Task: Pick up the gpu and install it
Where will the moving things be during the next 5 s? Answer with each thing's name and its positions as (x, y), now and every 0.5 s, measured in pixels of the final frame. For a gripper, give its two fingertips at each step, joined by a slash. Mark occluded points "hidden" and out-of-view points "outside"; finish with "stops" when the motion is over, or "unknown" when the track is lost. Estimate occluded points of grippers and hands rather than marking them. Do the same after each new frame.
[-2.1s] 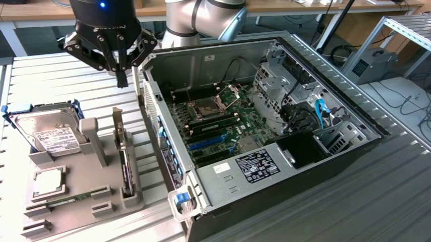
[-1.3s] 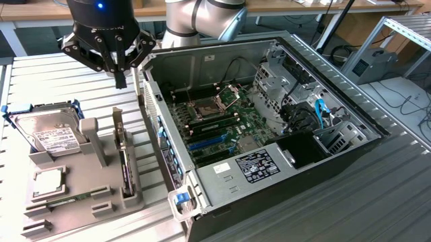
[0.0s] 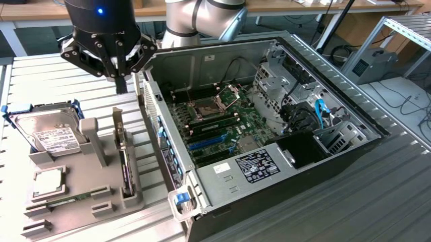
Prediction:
gripper: (123, 90)/(122, 90) (123, 92)/(123, 92) (123, 93)/(123, 94) (124, 95)/(123, 95) (124, 96)/(124, 96) (124, 98)/(124, 98) (125, 100)/(124, 100) (125, 102)/(125, 102) (126, 104)/(125, 104) stops

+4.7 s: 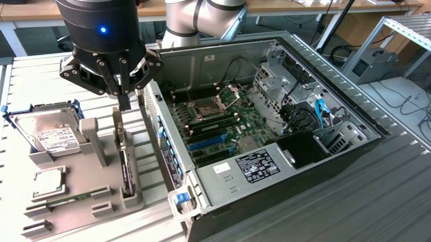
gripper: (126, 106)/(126, 107) (126, 108)/(126, 108) (127, 110)/(126, 110) (127, 112)/(127, 112) (127, 113)/(127, 113) (128, 115)/(127, 115) (128, 117)/(128, 117) (129, 120)/(129, 120) (132, 130)/(131, 130) (134, 139)/(134, 139) (136, 147)/(136, 147)

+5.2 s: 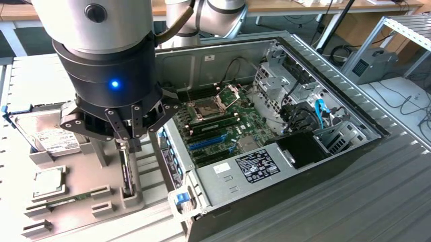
gripper: (137, 148)/(136, 148) (137, 151)/(137, 151) (138, 154)/(138, 154) (139, 156)/(138, 156) (139, 159)/(139, 159) (140, 160)/(139, 160) (140, 160)/(139, 160) (140, 160)/(139, 160) (145, 159)/(134, 162) (150, 158)/(128, 163) (150, 156)/(126, 162)

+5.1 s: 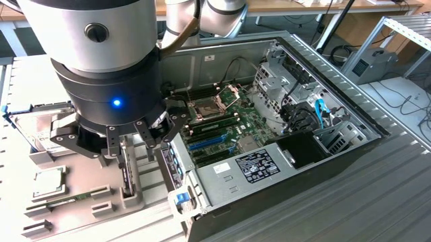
gripper: (150, 156)/(125, 162) (148, 153)/(123, 159) (147, 152)/(123, 158) (146, 151)/(122, 156) (146, 150)/(122, 156) (145, 150)/(122, 155) (144, 149)/(121, 155) (142, 150)/(119, 155) stops

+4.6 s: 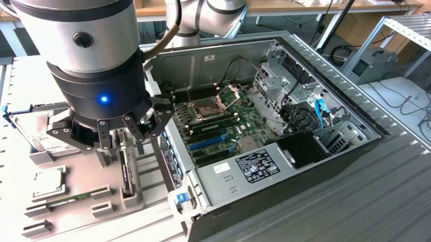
gripper: (140, 151)/(117, 156) (139, 150)/(116, 155) (138, 148)/(115, 153) (137, 145)/(114, 150) stops

